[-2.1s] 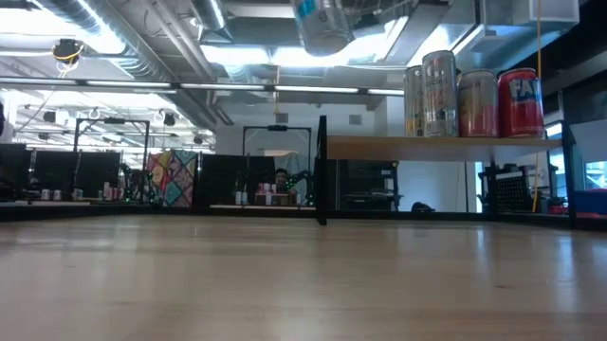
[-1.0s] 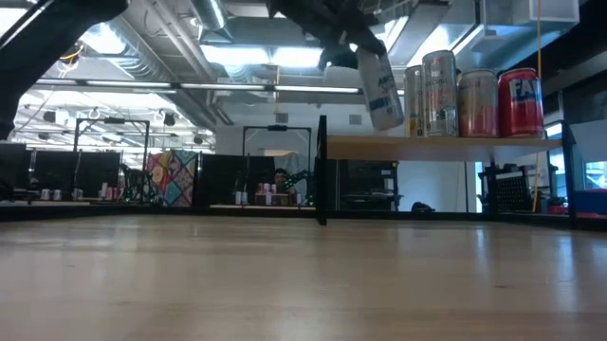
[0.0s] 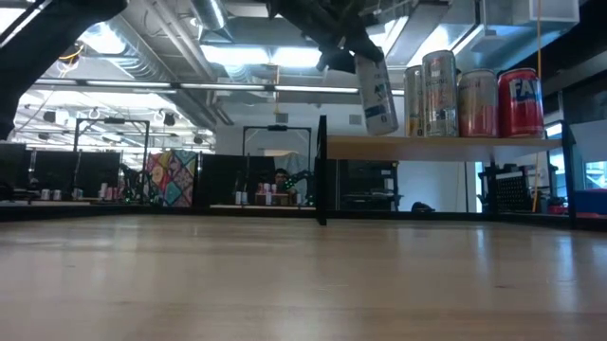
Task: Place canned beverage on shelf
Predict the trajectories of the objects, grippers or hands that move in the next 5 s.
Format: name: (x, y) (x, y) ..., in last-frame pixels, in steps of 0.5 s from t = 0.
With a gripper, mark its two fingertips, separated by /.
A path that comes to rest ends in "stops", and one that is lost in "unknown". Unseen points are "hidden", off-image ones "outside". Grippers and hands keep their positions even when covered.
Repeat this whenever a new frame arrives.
white and blue Celsius can: (376, 93) (371, 98) (375, 99) (380, 99) (386, 99) stops
robot's left gripper: (368, 69)/(379, 57) (371, 76)/(384, 62) (371, 76)/(384, 64) (386, 74)/(397, 64) (384, 75)/(398, 63) (367, 31)/(382, 15) outside outside outside outside outside
robot's right gripper: outside outside outside outside outside outside outside stops

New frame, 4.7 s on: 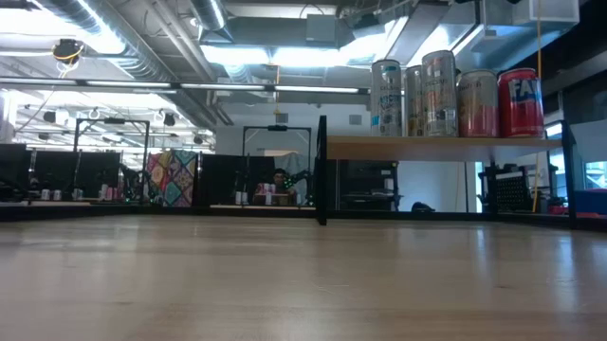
white and blue Celsius can: hidden hidden hidden hidden hidden hidden (6, 106) (135, 123) (175, 138) stops
robot's left gripper: outside outside outside outside outside outside outside (123, 86)/(158, 65) (154, 107)/(193, 81) (160, 101)/(207, 66) (119, 20)/outside
robot's right gripper: outside outside outside outside outside outside outside/(446, 10) (426, 14)/(427, 45) (423, 15)/(424, 45) (423, 15)/(424, 46) outside/(418, 37)

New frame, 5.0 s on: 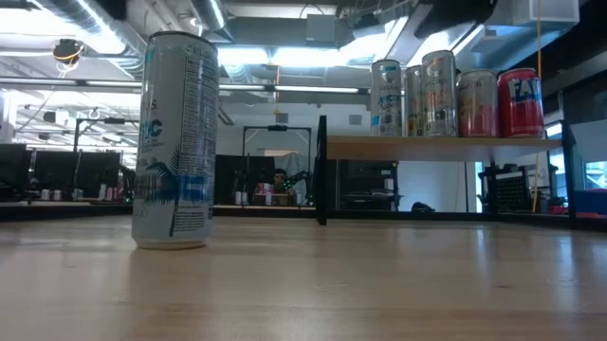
white and blue Celsius can: (176, 140) (176, 140) (174, 139) (173, 138) (171, 137) (171, 137) (171, 137) (169, 137) (168, 137) (221, 76) (329, 14)
robot's left gripper: (119, 20)/outside (108, 51)/(87, 23) (143, 135)/(124, 117) (170, 151)/(156, 133) (144, 145)/(117, 115) (126, 151)/(88, 118) (72, 155)/outside (13, 154)/outside (16, 154)/outside outside (117, 23)/outside
robot's right gripper: outside/(418, 37) outside/(322, 24) (207, 71)/(253, 116) (194, 105)/(243, 136) (228, 97)/(270, 126) (172, 76)/(227, 122) outside/(213, 3) (138, 16)/(194, 68) (139, 52)/(191, 90) outside/(213, 27) outside

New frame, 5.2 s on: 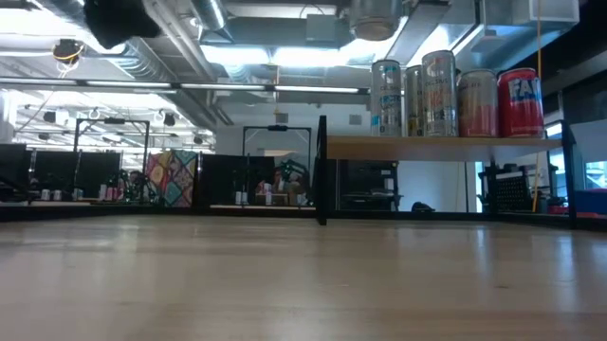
white and blue Celsius can: (377, 0) (424, 0) (401, 45) (396, 80) (393, 90) stops
robot's left gripper: (158, 34)/outside (192, 58)/(193, 9) (199, 63)/(204, 18) (200, 63)/(206, 20) (200, 65)/(207, 23) (201, 65)/(207, 23) (201, 65)/(207, 23) (200, 65)/(207, 23) (201, 65)/(207, 23) (201, 64)/(207, 23) (229, 35)/outside
robot's right gripper: outside outside outside/(399, 12) (387, 45)/(393, 55) (383, 58)/(389, 67) (383, 58)/(390, 69) (382, 59)/(390, 69) (384, 62)/(392, 71) (385, 64)/(395, 72) (386, 41)/(394, 48) outside

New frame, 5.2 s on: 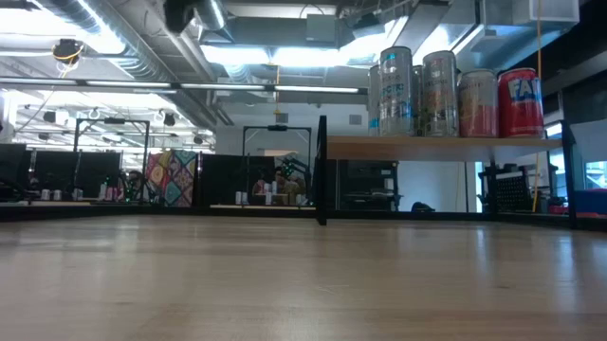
robot's left gripper: outside outside outside outside outside outside (139, 7)/(135, 3) (137, 36)/(133, 32) (136, 69)/(133, 67) (141, 70)/(138, 68) (146, 76)/(143, 74)
robot's right gripper: outside outside outside outside (492, 40)/(488, 45) (492, 77)/(489, 81) stops

